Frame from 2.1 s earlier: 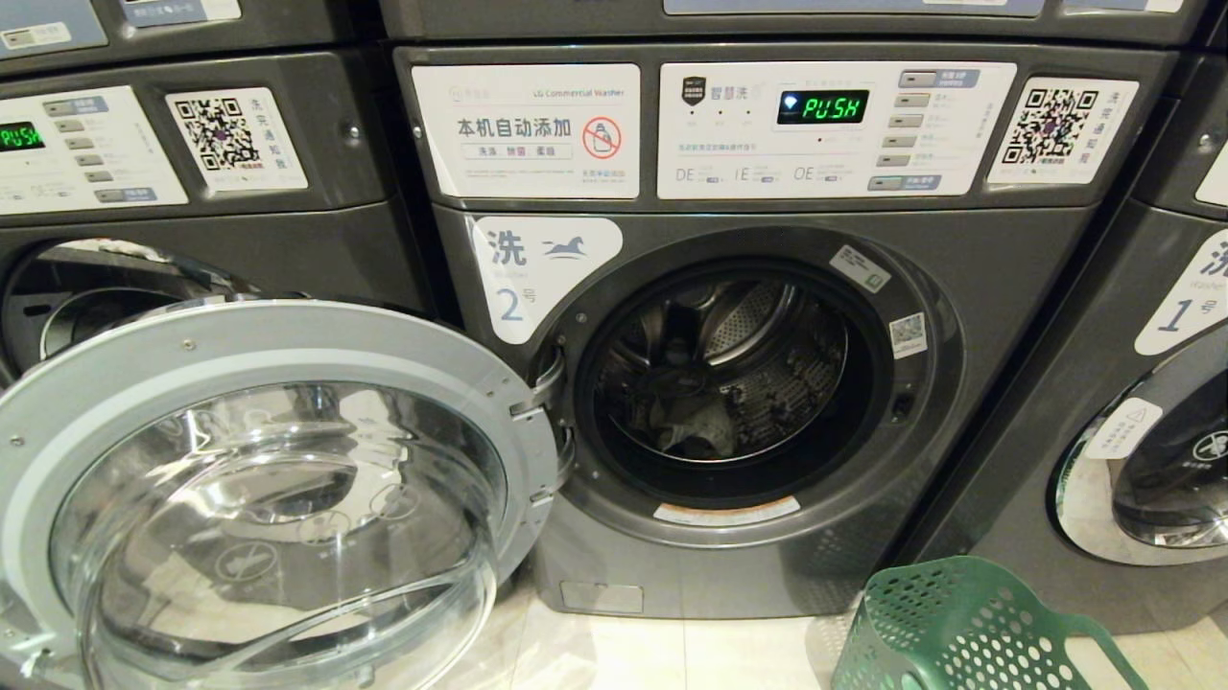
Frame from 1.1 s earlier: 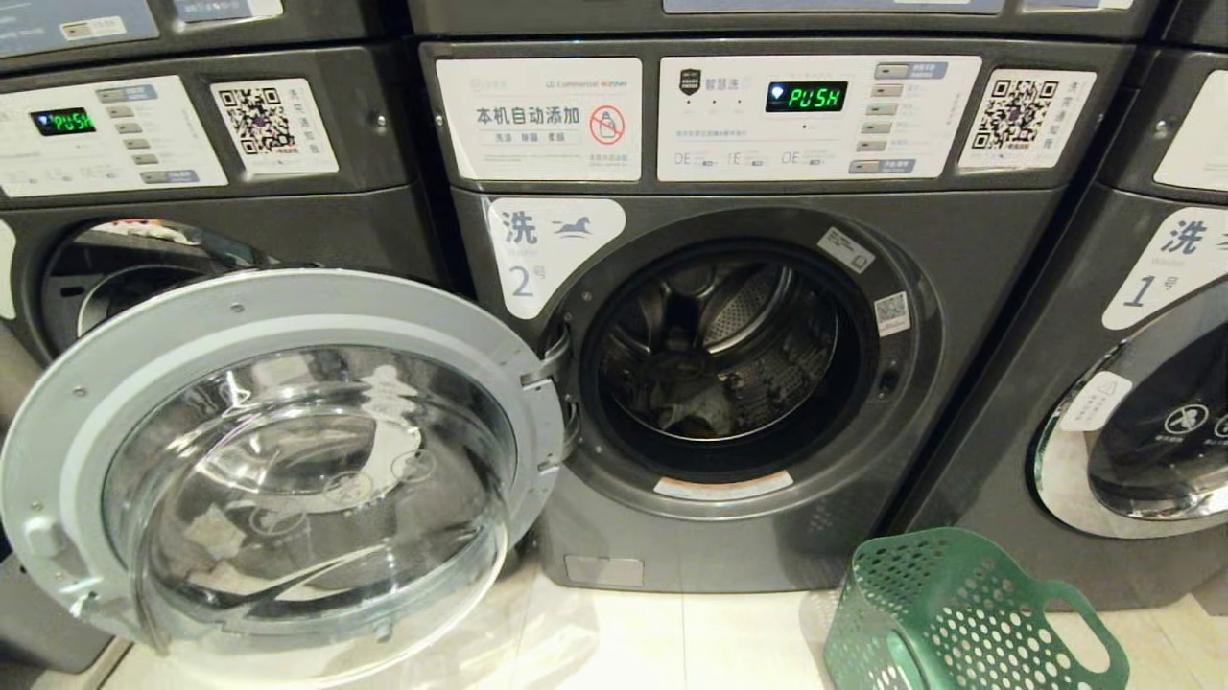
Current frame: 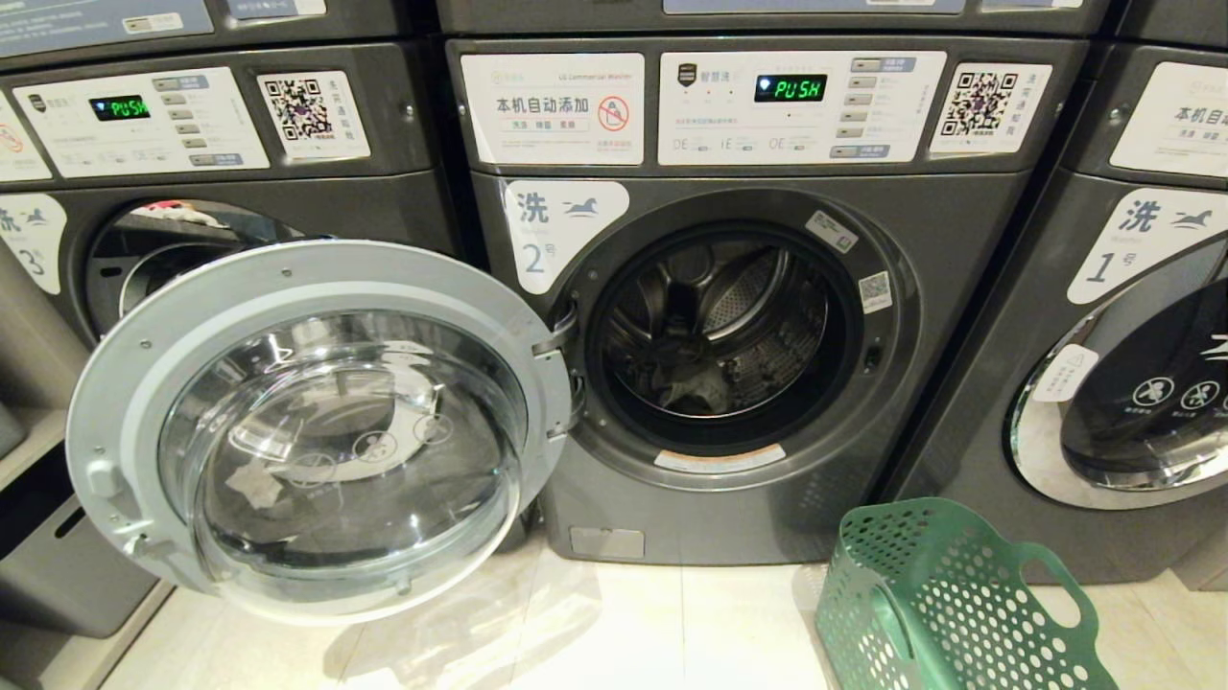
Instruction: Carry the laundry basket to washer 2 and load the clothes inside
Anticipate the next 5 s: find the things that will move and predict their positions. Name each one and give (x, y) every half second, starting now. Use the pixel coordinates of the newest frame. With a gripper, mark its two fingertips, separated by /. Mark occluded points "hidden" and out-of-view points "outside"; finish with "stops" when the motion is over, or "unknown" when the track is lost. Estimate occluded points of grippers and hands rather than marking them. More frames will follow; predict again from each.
round glass washer door with chrome rim: (320, 424) (320, 424) (320, 424) (319, 424) (317, 425) (318, 448) (320, 474) (328, 501) (414, 533) (500, 541) (598, 530)
robot's left gripper: outside outside (1, 187)/(6, 185) (79, 230)/(82, 228) (122, 277)/(125, 276) (145, 312)/(148, 310) (160, 352)/(163, 350) (193, 400)/(196, 399) (259, 461)/(262, 460) (354, 459)/(356, 460) (510, 437)/(513, 438)

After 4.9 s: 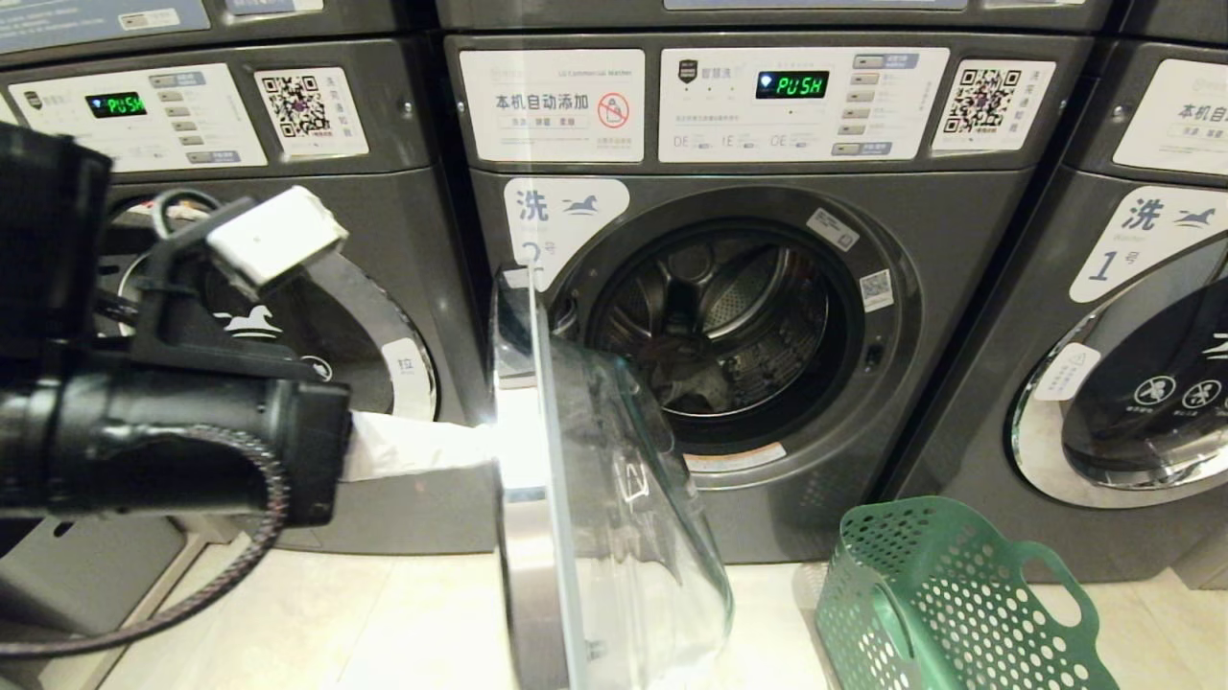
round glass washer door with chrome rim: (581, 537) (692, 486) (745, 435) (754, 399) (754, 390) (754, 394) (752, 375) (751, 369) (748, 362) stops
robot's left gripper: (490, 439)/(492, 440) (614, 405)/(617, 405) (462, 397)/(466, 398) (150, 537)/(154, 538) outside outside outside outside outside outside outside
robot's right gripper: outside outside outside outside (1044, 492)/(1047, 491) (935, 436)/(938, 436) (905, 422)/(908, 421) (915, 408)/(918, 407) (905, 394)/(908, 394) (919, 385)/(922, 385) (925, 396)/(928, 396)

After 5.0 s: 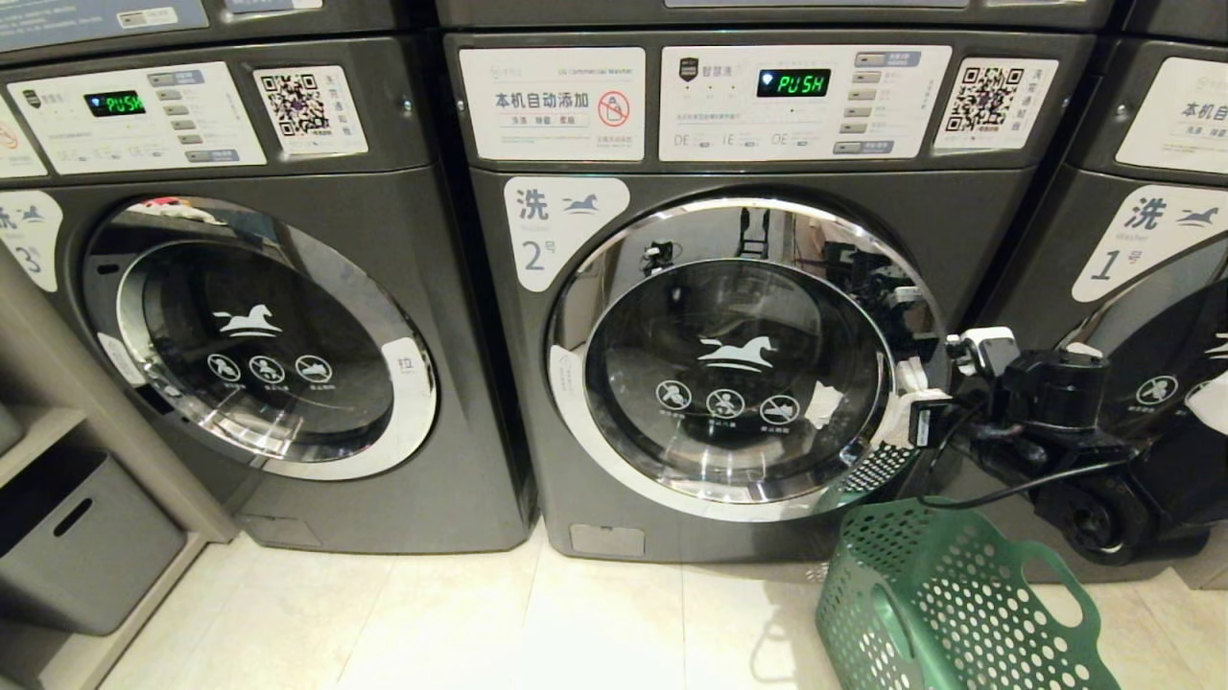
round glass washer door with chrome rim: (746, 358) (743, 352) (740, 346) (736, 339) stops
robot's right gripper: (925, 396)/(928, 396) (920, 384)/(923, 384) (910, 367)/(913, 367) (903, 357)/(906, 357) (892, 349)/(894, 349) (898, 382)/(900, 382) (965, 442)/(969, 442) (1014, 432)/(1018, 432) (1031, 450)/(1034, 450) (1056, 385)/(1060, 385) (990, 177)/(993, 177)

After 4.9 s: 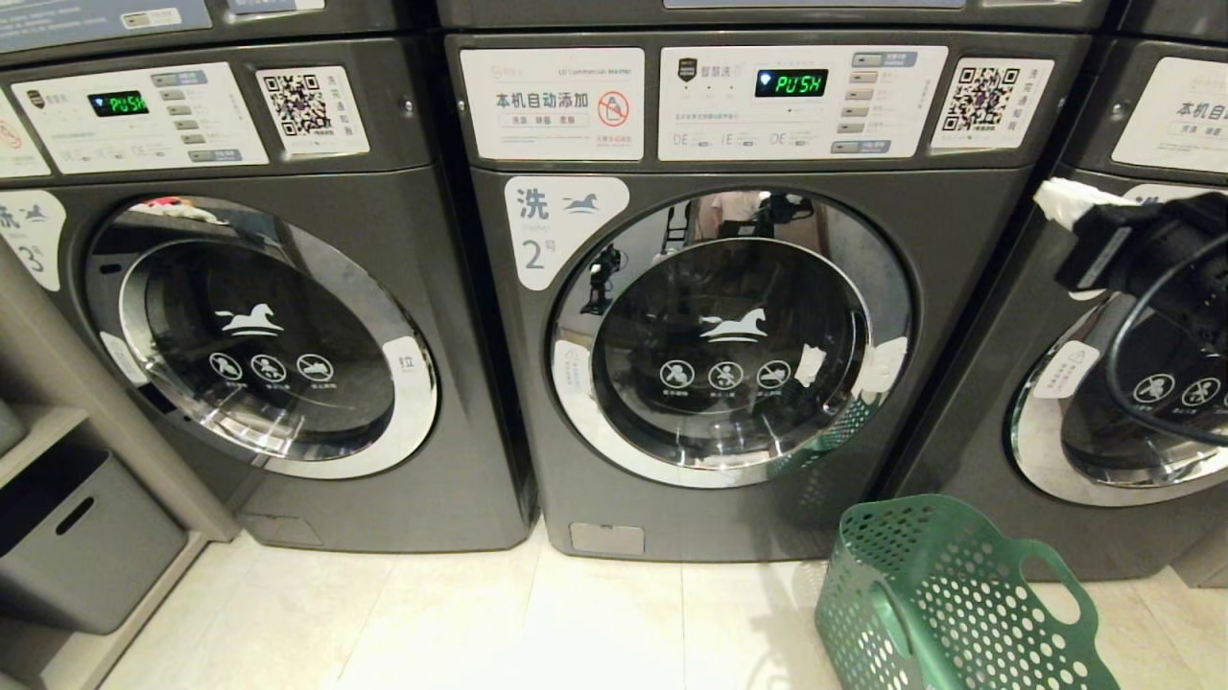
robot's right gripper: (1039, 194)/(1043, 194) (937, 148)/(940, 149) (929, 109)/(931, 110) (901, 110)/(904, 110) (882, 106)/(884, 107) (868, 118)/(870, 118) (864, 111)/(866, 112) (858, 113)/(860, 114) (854, 121)/(856, 121) (875, 97)/(877, 98) (870, 136)/(872, 136)

